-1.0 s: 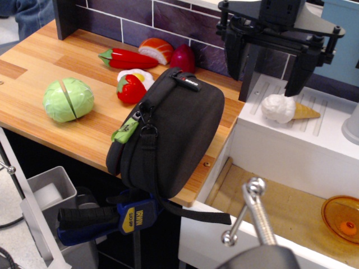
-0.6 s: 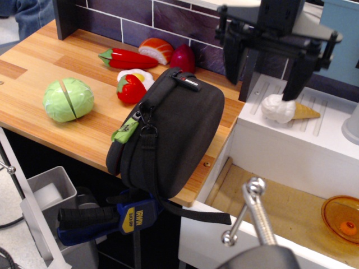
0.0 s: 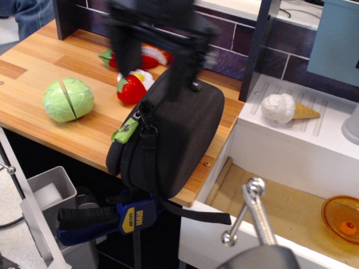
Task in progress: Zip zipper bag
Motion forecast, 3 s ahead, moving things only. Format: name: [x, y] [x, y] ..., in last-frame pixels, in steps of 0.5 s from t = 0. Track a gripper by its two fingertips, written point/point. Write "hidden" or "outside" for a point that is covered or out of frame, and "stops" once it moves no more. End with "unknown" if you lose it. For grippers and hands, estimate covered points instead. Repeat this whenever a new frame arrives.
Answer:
black robot gripper: [127, 77]/[171, 100] [86, 97]/[124, 123] [81, 119]/[115, 146] [91, 130]/[122, 155] [109, 140]/[127, 154] [112, 143]/[121, 149] [102, 171]/[110, 177]

